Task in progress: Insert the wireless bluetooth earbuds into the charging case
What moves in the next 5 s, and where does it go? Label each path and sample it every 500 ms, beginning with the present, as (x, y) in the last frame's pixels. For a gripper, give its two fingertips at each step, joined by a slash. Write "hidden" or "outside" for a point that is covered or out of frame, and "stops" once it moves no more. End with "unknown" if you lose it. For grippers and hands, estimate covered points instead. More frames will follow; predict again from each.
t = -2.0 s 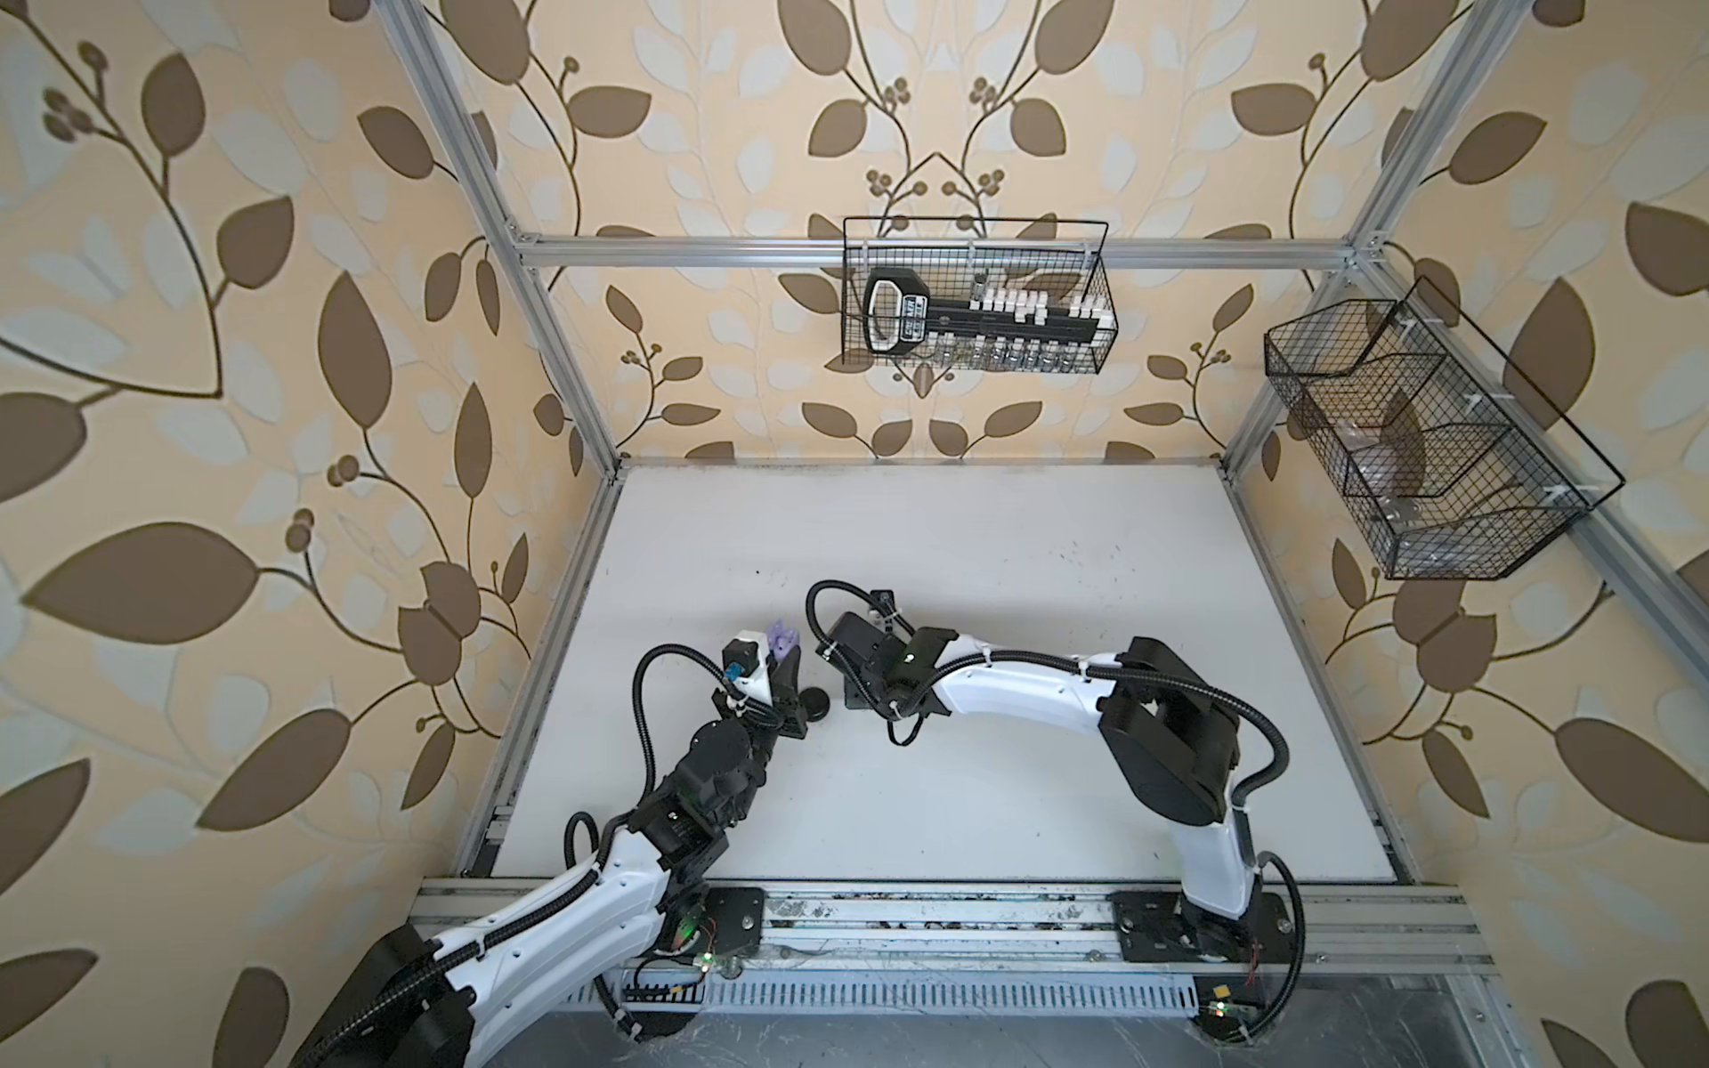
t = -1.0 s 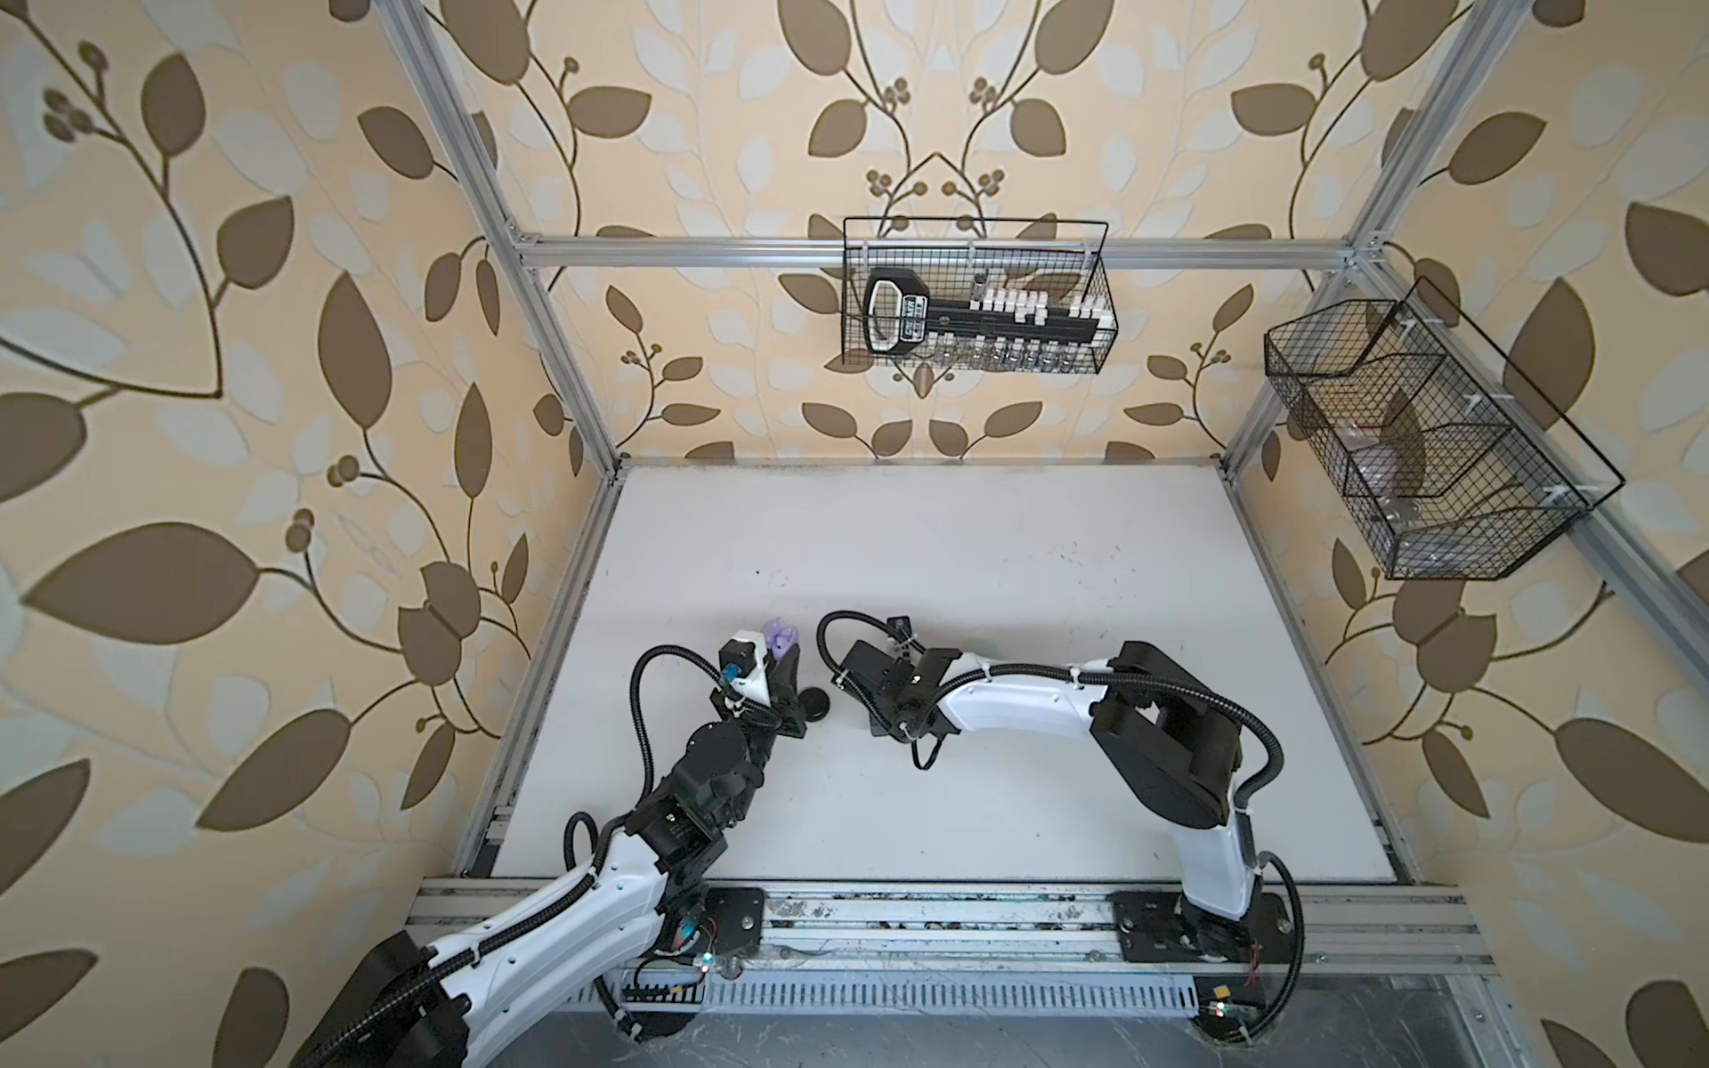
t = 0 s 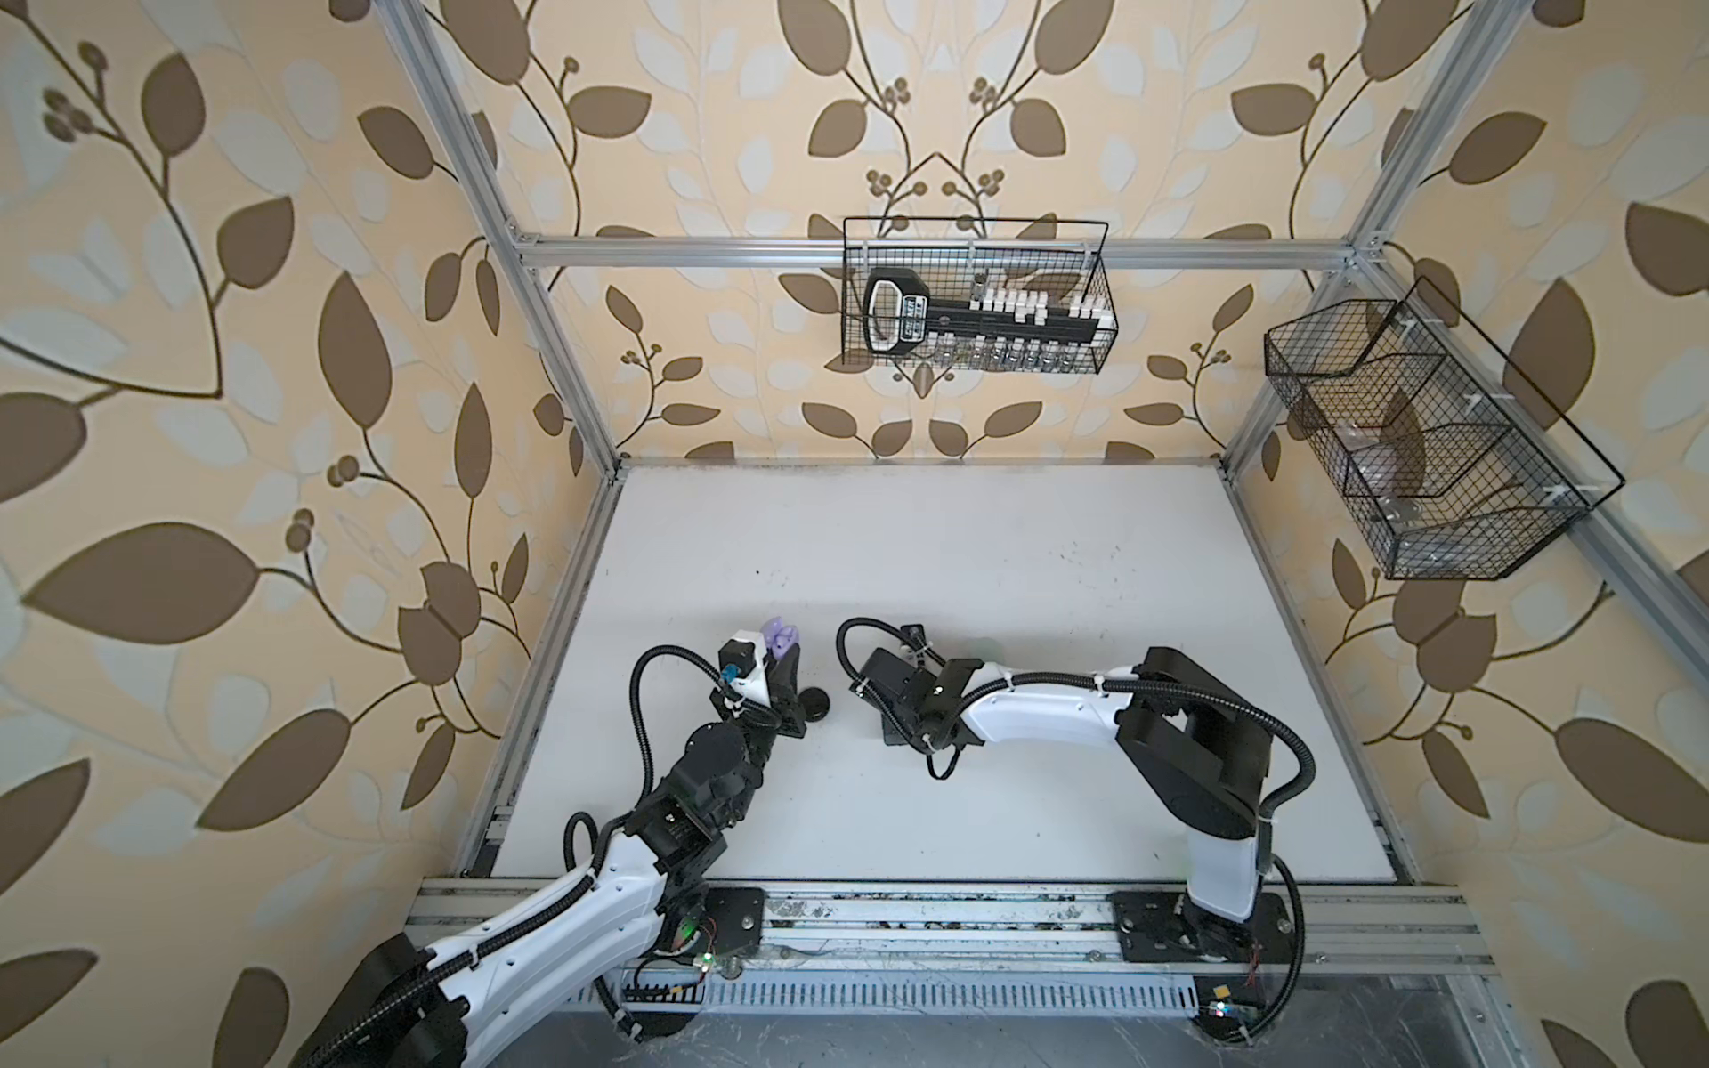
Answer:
purple charging case: (780, 635) (795, 639) (855, 656) (896, 672) (907, 673) (893, 658) (877, 643) stops
left gripper: (772, 646)/(796, 643) (787, 649)/(812, 647) (845, 662)/(869, 670) (885, 676)/(907, 693) (896, 678)/(918, 695) (883, 665)/(905, 678) (866, 651)/(890, 662) stops
right gripper: (889, 740)/(894, 740) (889, 737)/(894, 737) (932, 688)/(939, 688) (977, 624)/(985, 622) (964, 618)/(974, 613) (988, 670)/(999, 669) (1019, 750)/(1029, 755) (1020, 875)/(1027, 886) (997, 900)/(1003, 915) (1002, 888)/(1010, 900) (1007, 875)/(1017, 885)

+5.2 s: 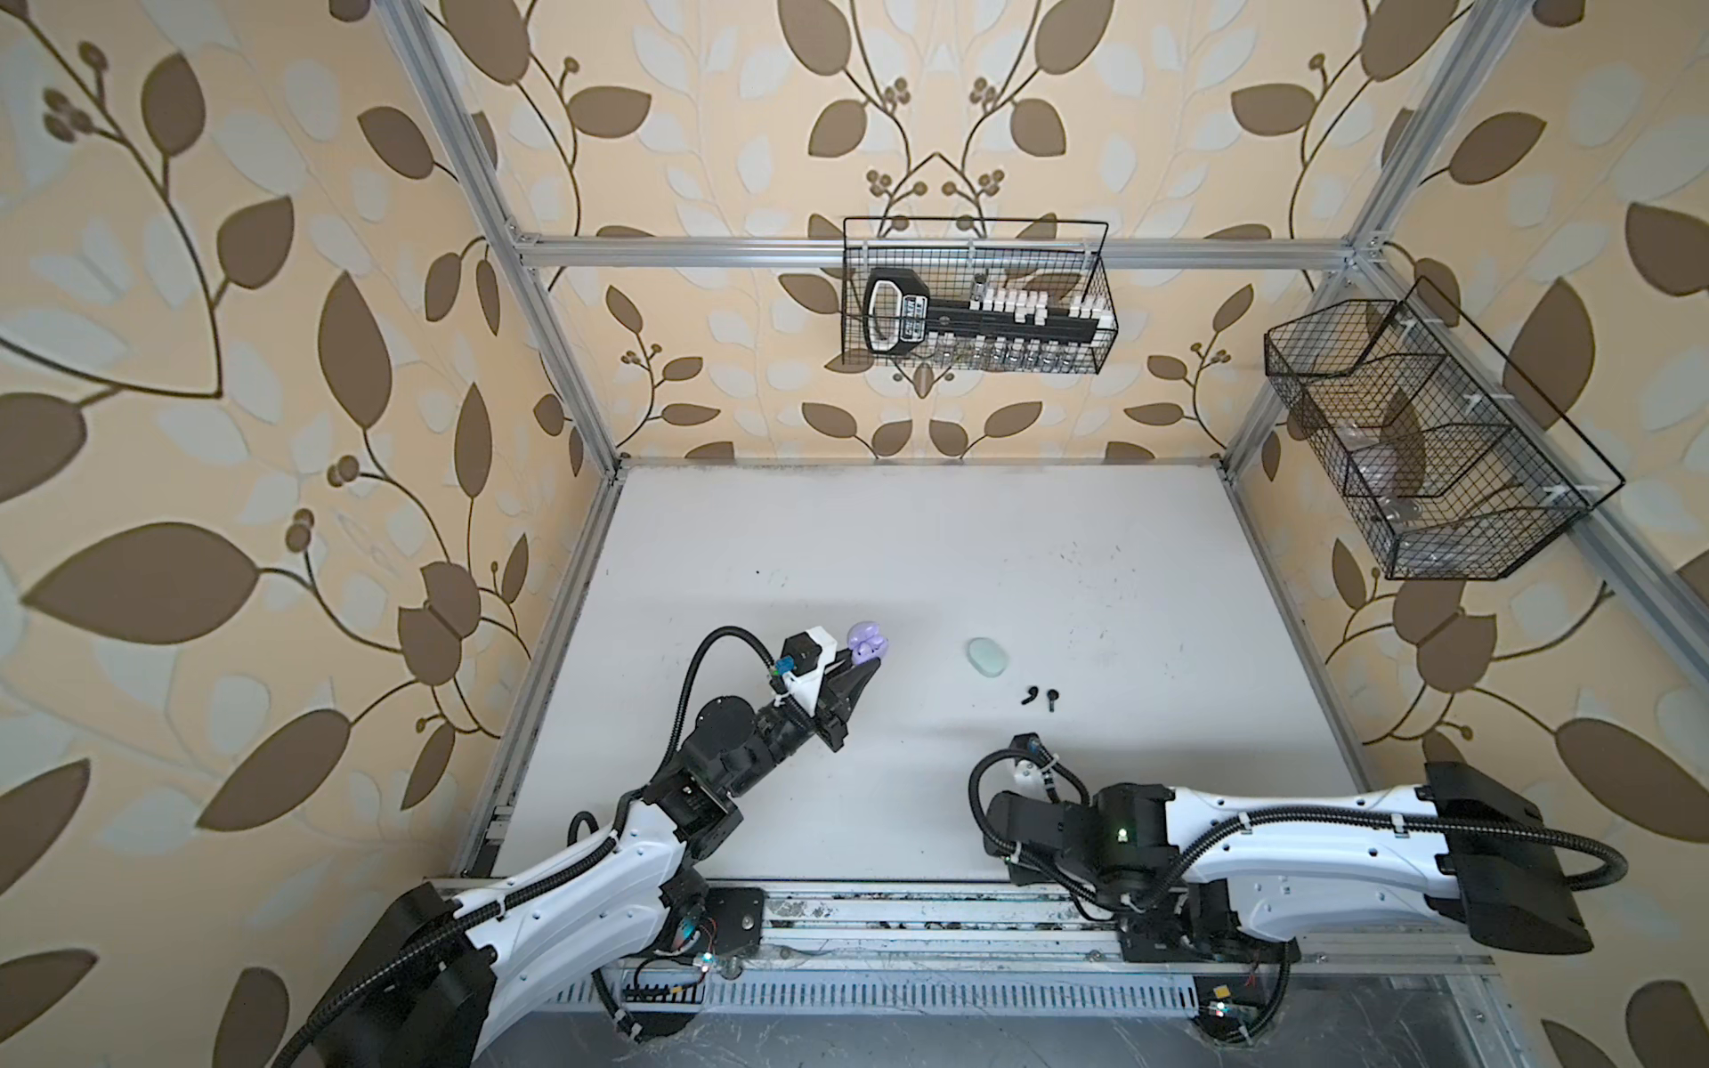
right gripper: (1009, 870)/(1020, 878) (1007, 870)/(1017, 877) (1006, 870)/(1014, 875) (1006, 872)/(1014, 875) (1011, 873)/(1019, 876) (1006, 846)/(1014, 848) (1012, 825)/(1020, 828) (1019, 837)/(1029, 838) (1011, 800)/(1026, 803) (1078, 609)/(1081, 631) (1078, 596)/(1079, 628)

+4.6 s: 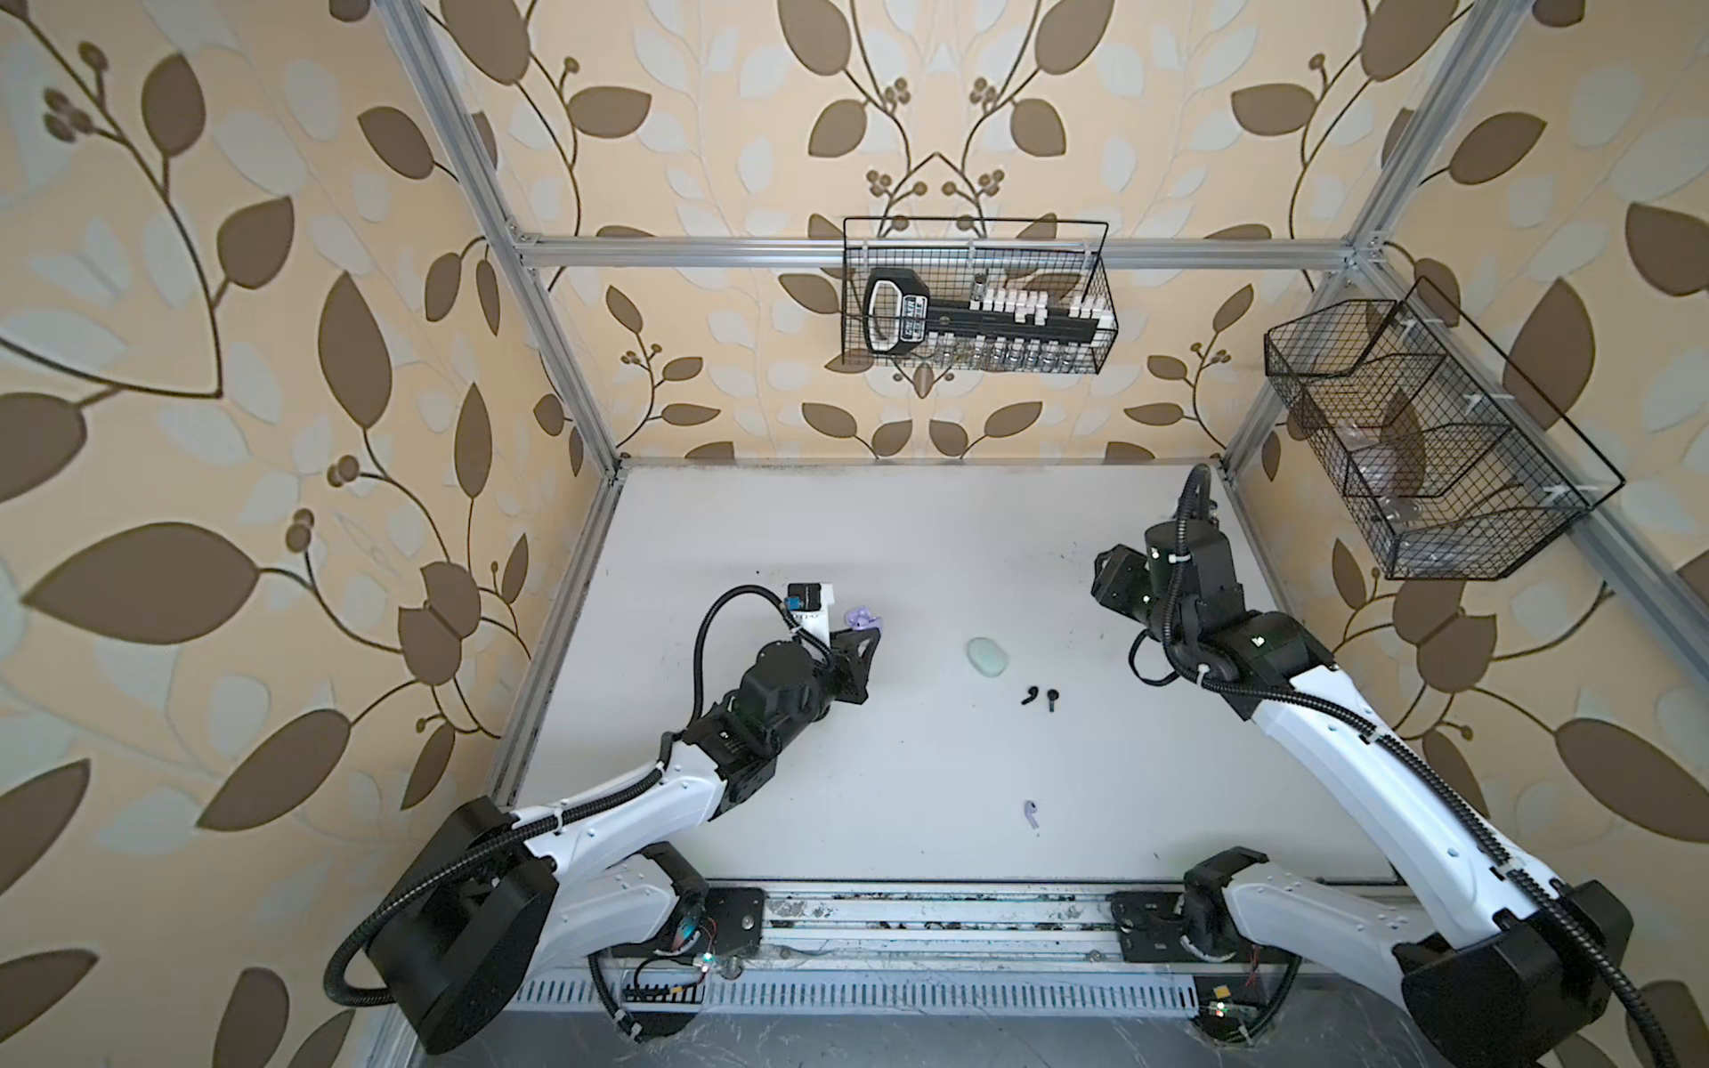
purple charging case: (863, 622) (878, 628) (894, 634) (913, 643) (913, 643) (911, 641) (911, 641) (911, 641) (910, 644) (909, 653) (908, 662)
left gripper: (854, 630)/(879, 630) (870, 635)/(894, 639) (886, 640)/(910, 647) (903, 646)/(927, 659) (903, 646)/(924, 659) (900, 643)/(924, 659) (900, 643)/(924, 659) (900, 643)/(921, 659) (899, 647)/(921, 663) (898, 657)/(921, 674) (897, 667)/(921, 684)
right gripper: (1095, 563)/(1095, 590) (1074, 605)/(1075, 637) (1054, 646)/(1056, 685) (1031, 796)/(1047, 820) (1025, 822)/(1044, 844) (1017, 825)/(1033, 844) (1017, 825)/(1028, 836) (1022, 832)/(1031, 838) (1018, 816)/(1026, 820) (1007, 774)/(1014, 773) (996, 732)/(1001, 726)

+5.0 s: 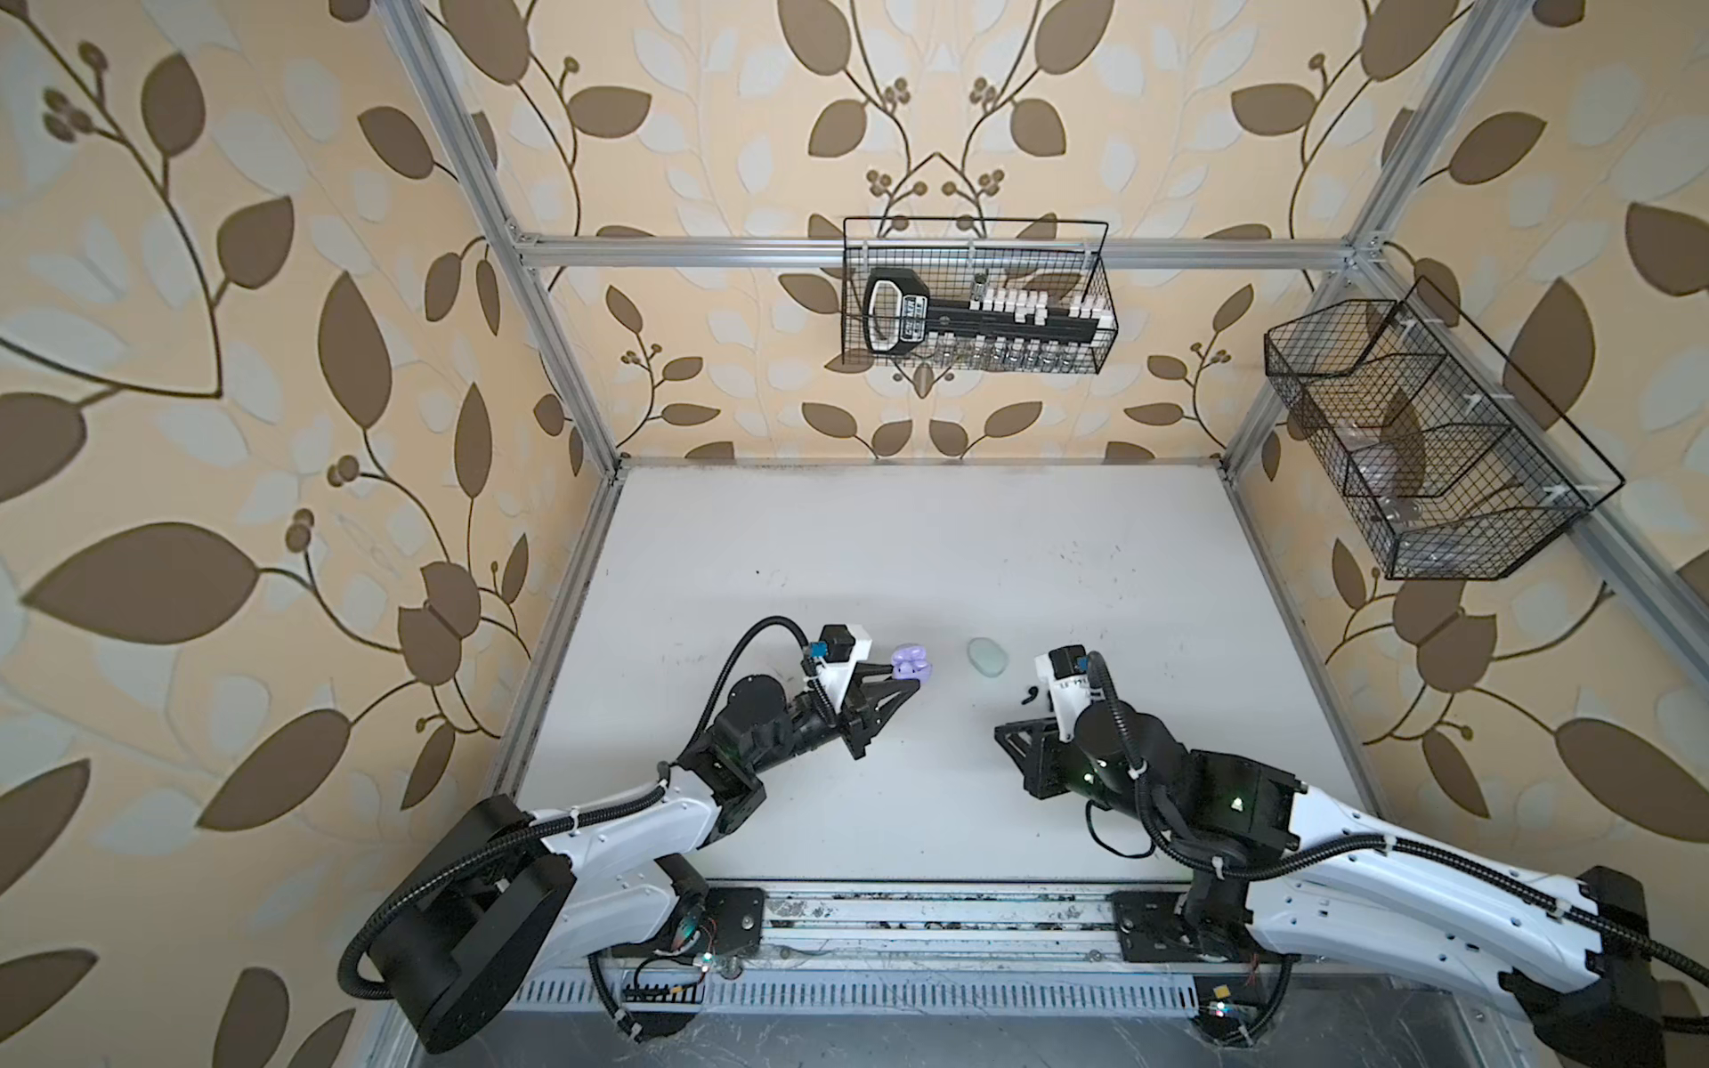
purple charging case: (908, 662) (921, 680) (924, 688) (924, 689) (924, 689) (921, 697) (921, 695) (921, 696) (926, 704) (930, 688) (932, 631)
purple earbud: hidden hidden (937, 678) (937, 681) (929, 684) (927, 692) (925, 697) (926, 702) (930, 709) (932, 716) hidden
left gripper: (897, 667)/(921, 684) (911, 681)/(930, 701) (915, 688)/(934, 711) (916, 692)/(935, 713) (913, 692)/(935, 713) (911, 697)/(932, 721) (909, 697)/(930, 719) (910, 697)/(929, 718) (913, 703)/(933, 726) (918, 686)/(937, 708) (923, 630)/(942, 643)
right gripper: (996, 732)/(1001, 726) (963, 689)/(968, 682) (941, 681)/(948, 671) (940, 681)/(948, 673) (932, 686)/(937, 676) (929, 692)/(937, 684) (937, 699)/(956, 687) (964, 638)/(1000, 627) (943, 643)/(977, 627) (950, 654)/(975, 647) (1015, 614)/(1030, 648)

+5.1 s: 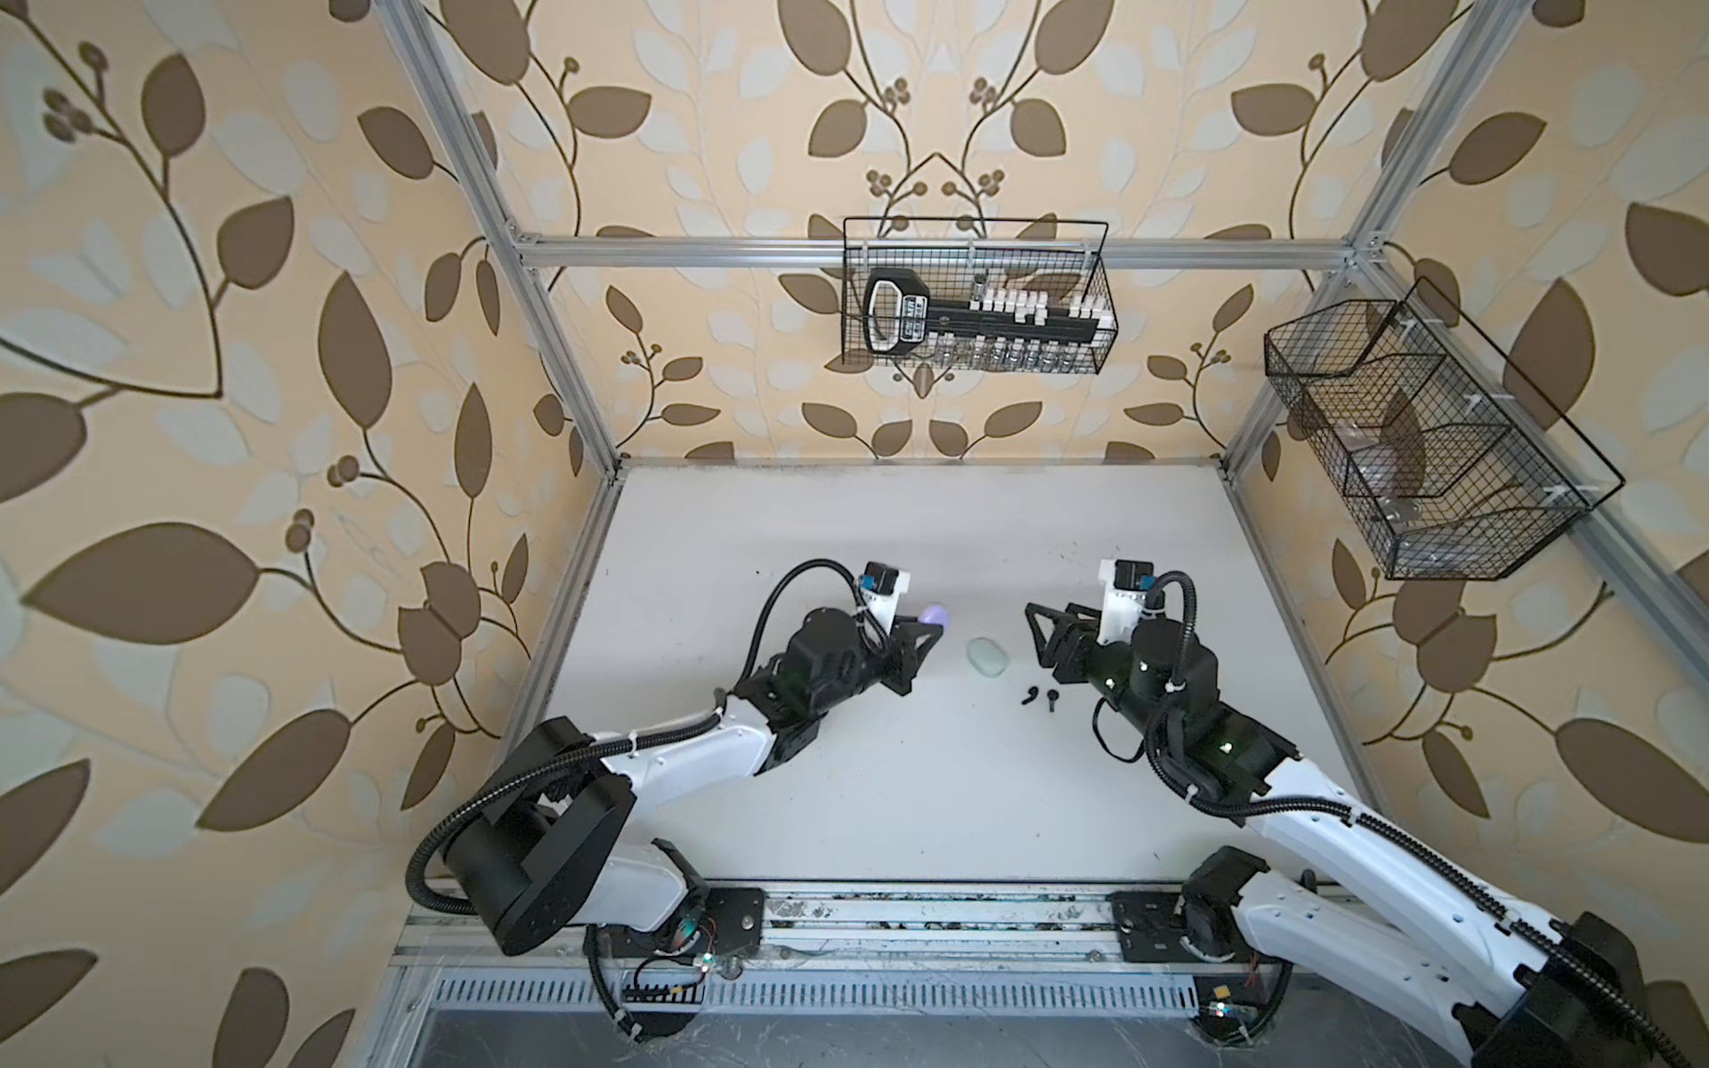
purple charging case: (932, 619) (911, 657) (911, 657) (911, 657) hidden hidden (911, 657) stops
black charging case: hidden (812, 705) (812, 705) (812, 705) (812, 705) (812, 705) hidden hidden hidden (934, 654) (933, 659)
left gripper: (924, 619)/(943, 630) (905, 641)/(919, 665) (919, 619)/(932, 649) (819, 610)/(839, 640) (709, 618)/(741, 649) (708, 619)/(740, 649) (708, 619)/(742, 651) (713, 616)/(747, 649) (770, 614)/(787, 641) (856, 623)/(850, 640) (885, 638)/(880, 657)
right gripper: (1028, 606)/(1041, 649) (1028, 619)/(1039, 659) (969, 646)/(985, 686) (893, 666)/(929, 670) (819, 677)/(852, 705) (794, 716)/(825, 739) (790, 740)/(825, 761) (801, 732)/(830, 752) (856, 698)/(879, 701) (924, 665)/(940, 641) (925, 673)/(941, 647)

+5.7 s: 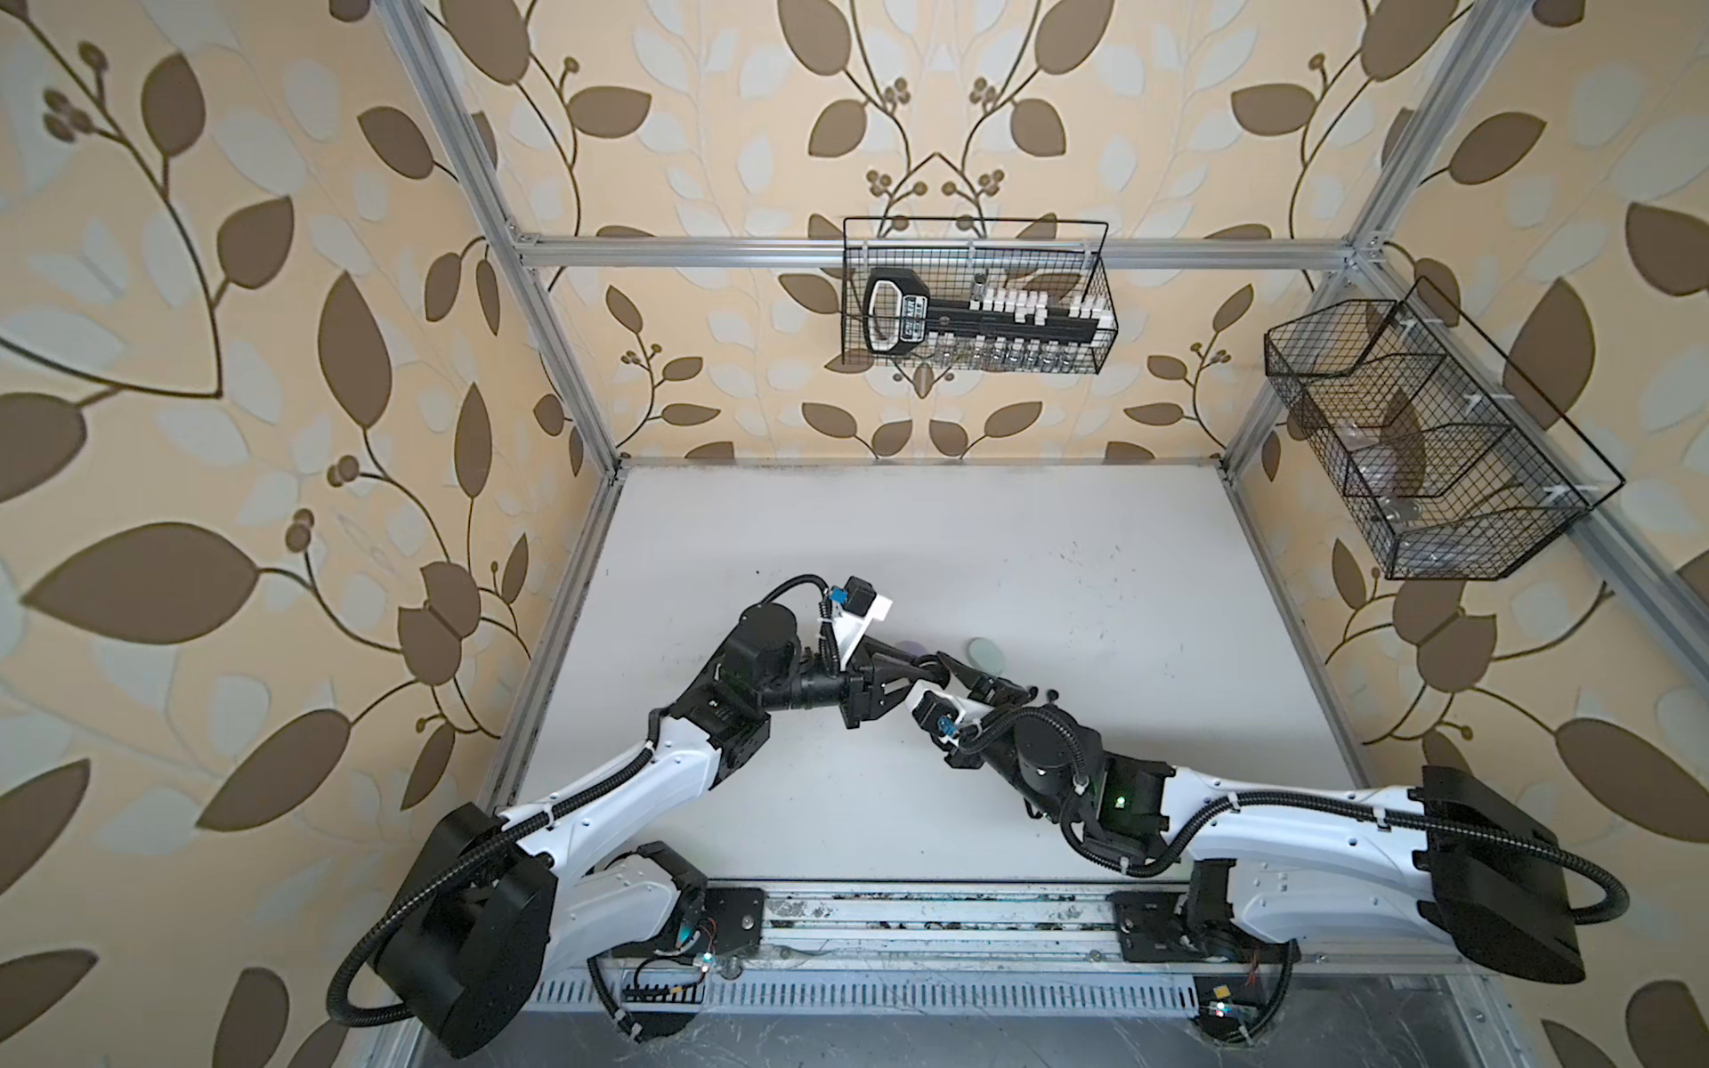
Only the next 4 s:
left gripper: (927, 659)/(921, 681) (935, 654)/(927, 678) (939, 657)/(931, 676) (942, 661)/(937, 680) (924, 692)/(935, 711) stops
right gripper: (927, 684)/(943, 657) (929, 681)/(945, 651) (934, 678)/(952, 647) (928, 697)/(960, 653) (938, 718)/(961, 656) (943, 705)/(964, 646) (1019, 625)/(1035, 639) (1051, 631)/(1060, 666) (1033, 673)/(1040, 697)

